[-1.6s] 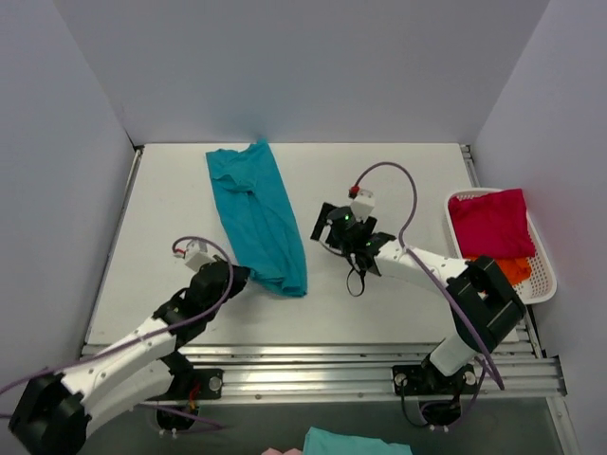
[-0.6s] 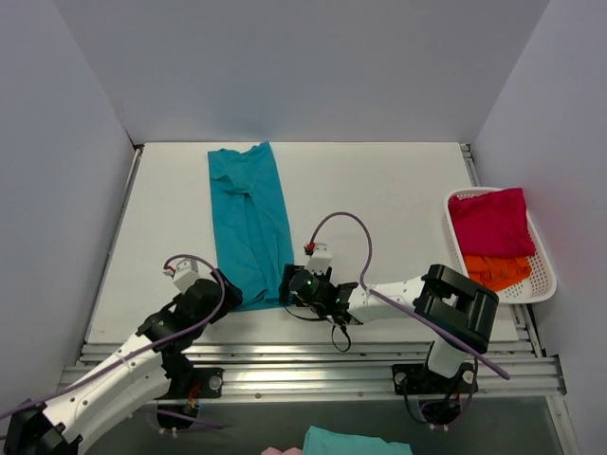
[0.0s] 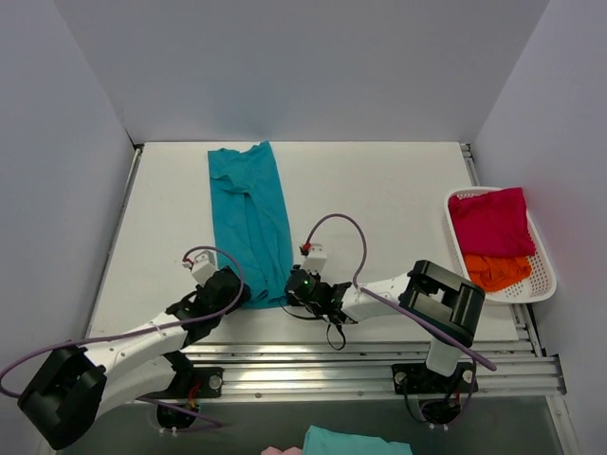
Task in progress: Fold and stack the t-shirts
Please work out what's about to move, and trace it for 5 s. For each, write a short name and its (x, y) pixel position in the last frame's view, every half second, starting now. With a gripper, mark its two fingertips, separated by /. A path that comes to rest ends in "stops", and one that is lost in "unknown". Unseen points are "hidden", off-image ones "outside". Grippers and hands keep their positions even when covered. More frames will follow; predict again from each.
teal t-shirt: (250, 228) (254, 230) (257, 232) (258, 228) (258, 220) (257, 214) (259, 209) stops
left gripper: (241, 287)/(249, 299) (244, 290)/(249, 299) (246, 293)/(249, 299) (245, 280)/(247, 284) (241, 256)/(243, 259) (232, 224)/(239, 233) (215, 181)/(235, 204) (208, 177)/(232, 204) (209, 180)/(233, 208) stops
right gripper: (287, 298)/(293, 300) (290, 296)/(295, 299) (294, 295)/(298, 297) (291, 276)/(295, 279) (284, 246)/(288, 249) (283, 219)/(291, 224) (292, 199)/(312, 208) (289, 203)/(311, 213) (276, 214)/(297, 223) (265, 225)/(283, 232) (279, 217)/(283, 220)

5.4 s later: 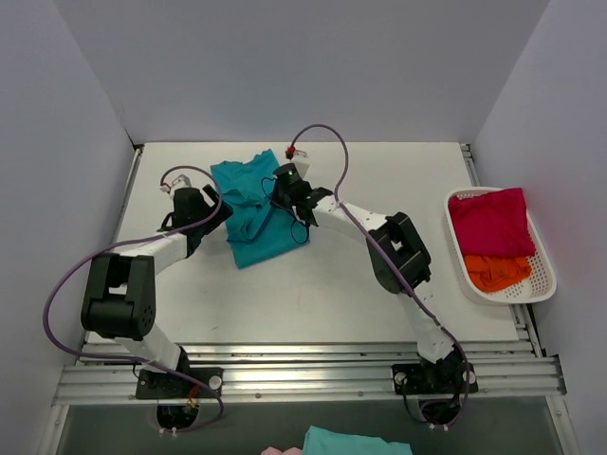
left gripper: (208, 186)/(232, 212) (209, 187)/(235, 212) (218, 180)/(249, 203) (252, 193)/(277, 219) (236, 176)/(263, 199) (218, 167)/(245, 189) (224, 197)/(247, 222) (243, 229)/(265, 255) (241, 236)/(260, 256) (253, 250)/(258, 257) (254, 260)/(257, 264)
right gripper: (272, 201)/(276, 204) (270, 181)/(291, 191) (289, 185)/(310, 197) (309, 191)/(330, 204) (316, 191)/(337, 203) (319, 193)/(340, 206) (310, 207)/(331, 220) (286, 229)/(308, 239) (291, 230)/(307, 238) (300, 235)/(305, 238) (302, 251)/(306, 254)

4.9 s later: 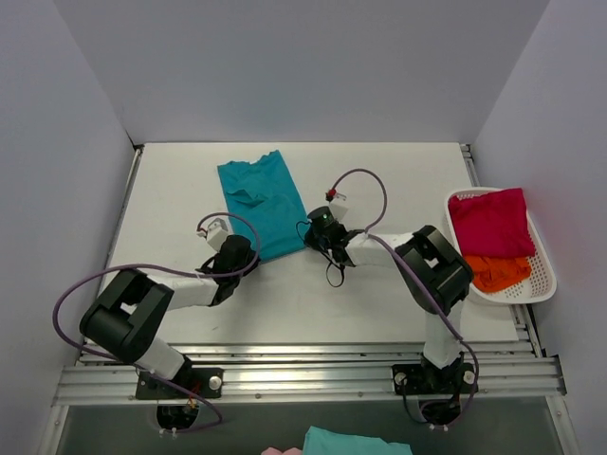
teal t-shirt: (265, 209) (269, 233) (250, 228) (248, 224) (250, 220) (243, 208) (241, 205) (241, 205) (243, 197) (231, 178) (189, 174)
left gripper: (256, 258)/(259, 262) (249, 266)/(250, 270) (239, 250)/(241, 253) (229, 235)/(231, 238) (223, 214)/(225, 218) (182, 167)/(207, 184) (183, 170)/(211, 193) (201, 191)/(225, 217) (218, 207)/(226, 217) (204, 180)/(206, 184) (154, 150)/(169, 168)
right gripper: (306, 242)/(310, 245) (290, 278)/(294, 281) (279, 244)/(283, 247) (276, 222)/(280, 225) (271, 197)/(274, 200) (286, 174)/(303, 186) (305, 169)/(327, 183) (323, 169)/(346, 183) (354, 166)/(375, 181) (381, 164)/(401, 179) (385, 164)/(405, 179)

